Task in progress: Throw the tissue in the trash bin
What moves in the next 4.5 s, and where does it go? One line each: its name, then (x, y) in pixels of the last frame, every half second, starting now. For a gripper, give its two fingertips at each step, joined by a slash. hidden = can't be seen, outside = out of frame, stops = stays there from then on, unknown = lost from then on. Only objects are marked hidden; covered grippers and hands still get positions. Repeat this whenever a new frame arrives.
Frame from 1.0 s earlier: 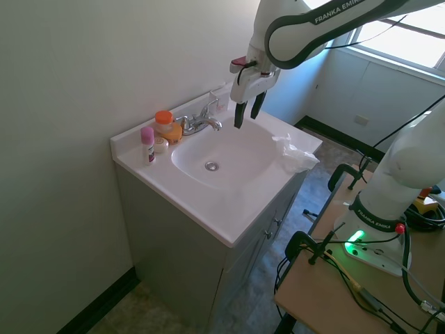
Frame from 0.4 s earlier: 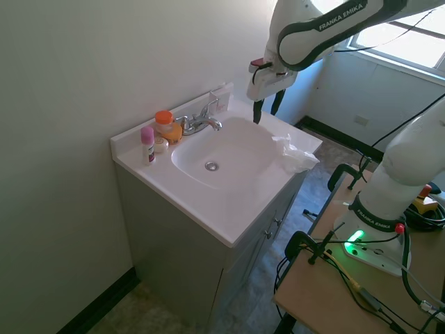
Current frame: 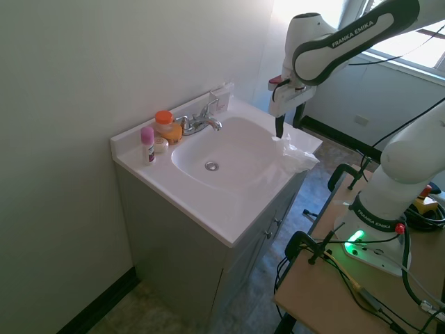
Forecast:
crumpled white tissue: (296, 155) (297, 155) (296, 153) (296, 152) (296, 133) (295, 106) (298, 87) (287, 106) (282, 110) hidden
gripper: (299, 128)/(285, 137) (298, 140)/(285, 150) (293, 142)/(280, 151) (288, 145)/(281, 150) (285, 145)/(282, 147) (278, 110)/(278, 110) (294, 81)/(294, 81) (284, 105)/(284, 105) (282, 103)/(279, 102) (286, 92)/(277, 91)

